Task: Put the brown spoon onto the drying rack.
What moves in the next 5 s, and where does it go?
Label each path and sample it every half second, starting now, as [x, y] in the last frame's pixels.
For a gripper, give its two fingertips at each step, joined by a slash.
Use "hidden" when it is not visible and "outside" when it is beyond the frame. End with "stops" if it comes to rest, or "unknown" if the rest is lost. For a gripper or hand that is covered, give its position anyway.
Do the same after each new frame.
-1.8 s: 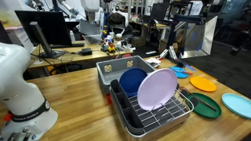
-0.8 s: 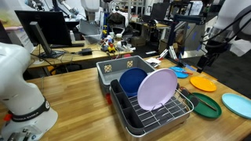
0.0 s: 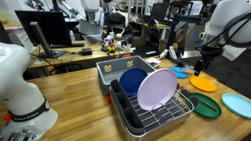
brown wooden spoon: [198, 99] [198, 99] [198, 99] [198, 99] [198, 99] [198, 99] [198, 99] [198, 99] [195, 101] [194, 95] [193, 89]
black robot gripper: [196, 73]/[196, 76] [190, 83]/[190, 86] [184, 92]/[186, 95] [182, 91]/[183, 95] [183, 92]/[182, 96] [185, 92]/[182, 97] [186, 92]/[182, 97] [188, 93]/[183, 97] [188, 94]/[186, 96] [187, 88]/[185, 91] [186, 82]/[185, 84]

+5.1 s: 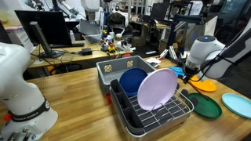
brown wooden spoon: [193, 87] [192, 74] [189, 59] [184, 43] [185, 61] [185, 71] [181, 67] [169, 56] [150, 73] [141, 81] [134, 85]
black robot gripper: [186, 80]/[184, 83] [187, 66]/[186, 69] [184, 51]/[182, 53] [179, 35]/[177, 38] [177, 54]/[175, 57] [177, 62]/[175, 66] [173, 59]/[170, 62] [160, 48]/[157, 52] [141, 66]/[139, 70] [133, 73]/[131, 77] [125, 78]/[123, 82]

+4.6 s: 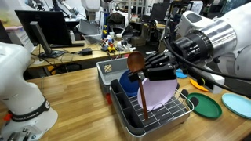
brown wooden spoon: [140, 82] [132, 86] [125, 89] [126, 93] [129, 99] [126, 103] [123, 107] [122, 108] stops
black robot gripper: [131, 74]/[129, 78] [123, 79]/[121, 83] [116, 83]/[114, 87] [118, 86]/[116, 91] [121, 92]/[119, 97] [121, 90]/[121, 100] [120, 88]/[123, 104] [120, 80]/[123, 97] [120, 69]/[123, 86] [135, 42]/[137, 54] [146, 33]/[147, 43]

